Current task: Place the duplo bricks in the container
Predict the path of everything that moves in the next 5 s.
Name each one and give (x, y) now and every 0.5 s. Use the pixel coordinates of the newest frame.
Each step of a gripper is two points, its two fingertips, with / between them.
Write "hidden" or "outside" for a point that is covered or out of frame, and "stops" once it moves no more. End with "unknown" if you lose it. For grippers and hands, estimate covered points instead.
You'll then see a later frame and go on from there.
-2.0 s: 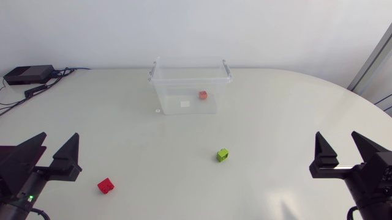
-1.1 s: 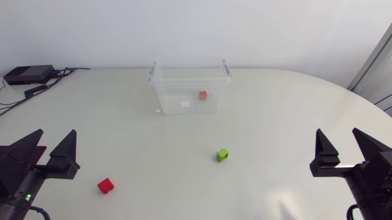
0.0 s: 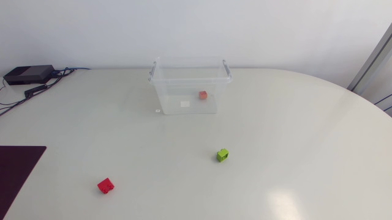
robot's left gripper: outside outside outside (38, 47)/(75, 48) (56, 94)/(90, 100) (82, 139)/(102, 156) (92, 164)/(105, 188) (99, 175)/(110, 198) (99, 182)/(110, 204) (103, 189)/(109, 202) (104, 188)/(109, 198)
robot's right gripper: outside outside outside (296, 39)/(334, 28) (278, 88)/(309, 77) (266, 116)/(292, 108) (254, 149)/(275, 137) (239, 160)/(258, 146) (226, 165)/(242, 150) (219, 166)/(235, 151) (215, 167)/(232, 152)

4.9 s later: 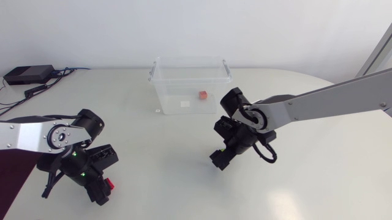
red duplo brick: (106, 186) (106, 186) (106, 186) (107, 180) (102, 179) (107, 153) (119, 140) (124, 130) (133, 120) (138, 105) (144, 91)
robot's left gripper: (104, 188)/(109, 198) (105, 187)/(110, 196) (105, 188)/(109, 196) (106, 179)/(110, 186) (101, 178)/(104, 185) (105, 152)/(109, 159) (117, 139)/(122, 145) (121, 129)/(126, 135) (130, 119)/(135, 124) (135, 114)/(140, 118) (141, 90)/(147, 93)
robot's right gripper: (215, 167)/(232, 152) (215, 167)/(231, 152) (213, 166)/(229, 152) (215, 163)/(228, 151) (218, 160)/(227, 153) (226, 153)/(234, 145) (225, 151)/(236, 141) (217, 158)/(235, 142) (216, 162)/(231, 148) (222, 160)/(229, 153) (226, 151)/(232, 145)

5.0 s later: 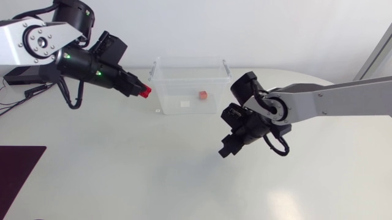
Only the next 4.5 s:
red duplo brick: (144, 91) (157, 74) (169, 78) (177, 99) (182, 100) stops
robot's left gripper: (141, 90)/(147, 93) (155, 68)/(160, 70) (166, 57)/(172, 60) (154, 51)/(173, 56) (132, 43)/(156, 50) (102, 66)/(129, 76) (76, 86)/(106, 96) (27, 95)/(67, 101) (9, 110)/(51, 112) (32, 126)/(69, 128)
robot's right gripper: (226, 151)/(232, 145) (219, 118)/(226, 112) (214, 86)/(222, 82) (209, 70)/(216, 66) (200, 67)/(208, 63) (198, 73)/(217, 65) (236, 68)/(262, 59) (289, 79)/(324, 71) (325, 99)/(368, 91) (315, 124)/(354, 121)

